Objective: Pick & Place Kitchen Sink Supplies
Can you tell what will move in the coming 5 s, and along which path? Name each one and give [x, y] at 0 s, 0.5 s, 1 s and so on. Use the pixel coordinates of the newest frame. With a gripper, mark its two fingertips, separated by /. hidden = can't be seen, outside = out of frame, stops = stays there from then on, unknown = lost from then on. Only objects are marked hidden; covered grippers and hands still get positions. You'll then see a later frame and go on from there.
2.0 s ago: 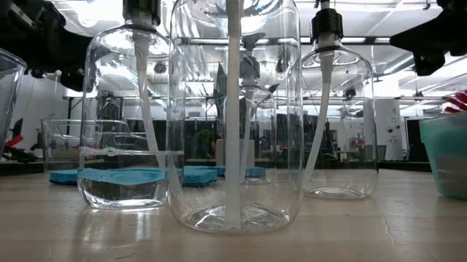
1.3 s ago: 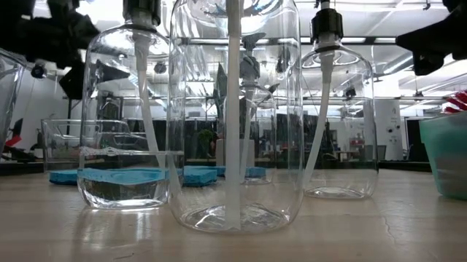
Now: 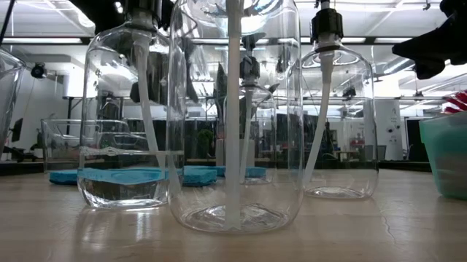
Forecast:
blue sponge: [194, 171] [194, 171] [194, 171] [194, 171] [194, 171] [191, 170] [182, 146] [155, 102] [117, 109] [103, 137] [91, 166]
robot's left gripper: [183, 108]/[194, 99] [177, 120]/[188, 112] [169, 150]/[182, 146] [173, 155]/[185, 152] [167, 169]/[178, 167] [171, 170]/[172, 169] [172, 146]/[172, 146] [146, 95]/[146, 95] [108, 101]/[108, 101] [97, 125]/[98, 125] [117, 113]/[126, 111]

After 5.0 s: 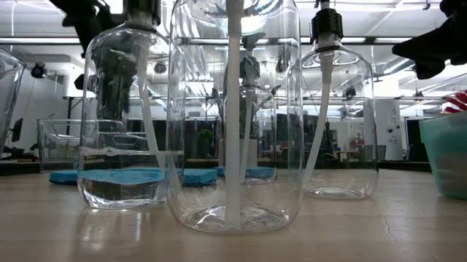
blue sponge: [88, 177] [88, 177] [88, 177] [89, 177] [98, 170] [114, 131] [131, 74] [109, 86] [96, 120] [93, 145] [92, 159]
robot's left gripper: [117, 113]/[126, 111] [106, 93]/[115, 82] [73, 133]/[84, 129] [72, 169]/[84, 168] [86, 170]/[87, 170] [103, 123]/[103, 123] [119, 73]/[119, 73] [93, 93]/[93, 93] [90, 118]/[90, 118] [90, 126]/[97, 126] [141, 90]/[148, 83]

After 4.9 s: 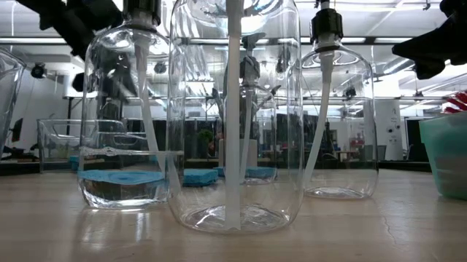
blue sponge: [177, 177] [177, 177] [177, 177] [179, 175] [181, 174] [172, 151] [156, 120] [140, 93] [121, 105] [103, 123] [96, 139]
robot's left gripper: [127, 100]/[135, 95] [163, 77]/[163, 67] [165, 124]/[163, 117] [155, 161]/[152, 156] [153, 179]/[150, 175] [149, 163]/[149, 163] [146, 122]/[146, 122] [122, 78]/[122, 78] [87, 91]/[87, 91] [78, 118]/[78, 118] [81, 124]/[85, 126]

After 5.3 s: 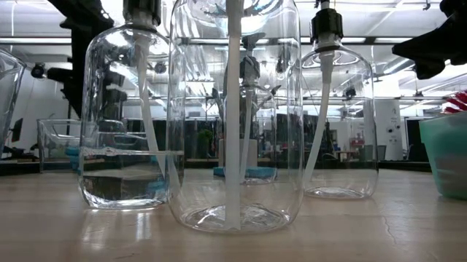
blue sponge: [244, 172] [244, 172] [244, 172] [244, 172] [244, 172] [244, 172] [243, 166] [235, 156] [197, 136] [154, 113] [125, 105]
robot's left gripper: [85, 116]/[95, 121] [152, 98]/[162, 94] [179, 96]/[188, 86] [194, 125]/[203, 115] [209, 144]/[219, 133] [212, 161]/[223, 152] [214, 171]/[225, 165] [218, 168]/[218, 168] [180, 140]/[180, 140] [138, 105]/[138, 105] [113, 85]/[113, 85]

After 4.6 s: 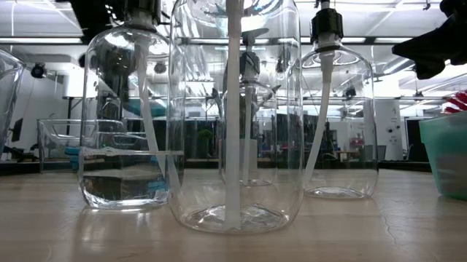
blue sponge: [144, 108] [120, 104] [110, 126] [105, 138] [103, 142] [100, 146] stops
robot's left gripper: [129, 99]/[129, 99] [111, 86]/[111, 86] [107, 111]/[107, 111] [111, 112]/[109, 116] [111, 106]/[111, 109] [141, 58]/[133, 44] [138, 30]/[120, 4] [130, 42]/[107, 6] [130, 21]/outside [150, 24]/outside [164, 31]/outside

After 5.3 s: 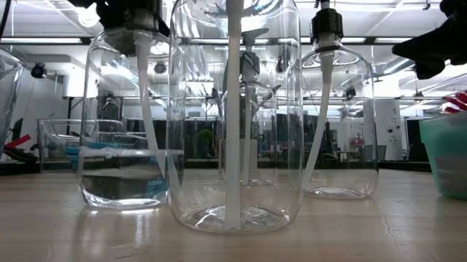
clear pump bottle with liquid: [133, 109] [127, 79] [107, 7] [6, 3] hidden hidden hidden hidden hidden hidden hidden
clear plastic bin: [7, 98] [7, 98] [7, 98] [7, 98] [7, 98] [7, 98] [7, 98] [5, 92] [0, 84] stops
robot's left gripper: [160, 22]/outside [159, 1]/outside outside outside outside outside outside outside stops

